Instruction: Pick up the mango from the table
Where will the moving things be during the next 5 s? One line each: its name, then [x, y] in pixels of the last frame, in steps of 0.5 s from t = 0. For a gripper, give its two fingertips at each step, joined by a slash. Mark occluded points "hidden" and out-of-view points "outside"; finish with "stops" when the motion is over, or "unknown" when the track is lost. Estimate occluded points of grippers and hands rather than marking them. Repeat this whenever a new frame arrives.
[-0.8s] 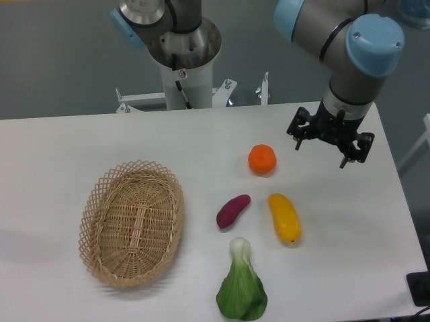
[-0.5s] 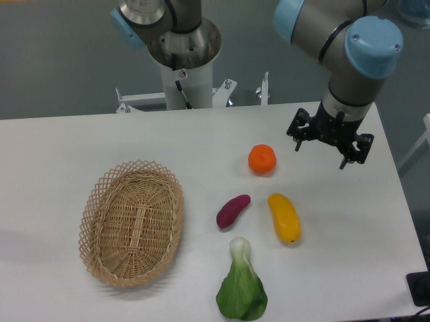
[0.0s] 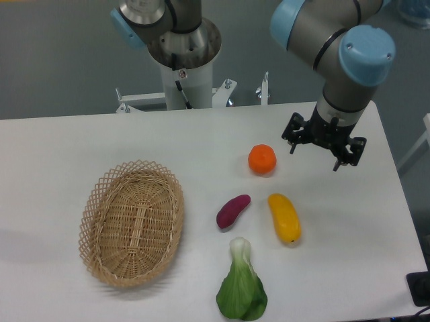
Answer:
yellow mango: [284, 218] [284, 218] [284, 218] [284, 218] [284, 218] [284, 218] [288, 217] [290, 211] [288, 197] [287, 181] [292, 169]
gripper: [335, 167]/[295, 152] [328, 181]/[289, 173] [331, 206]/[292, 201] [318, 223]/[281, 218] [313, 224]/[277, 218] [306, 227]/[270, 221] [299, 228]/[277, 224] [305, 225]/[284, 222] [314, 222]/[293, 220] [296, 191]/[275, 189] [306, 176]/[284, 169]

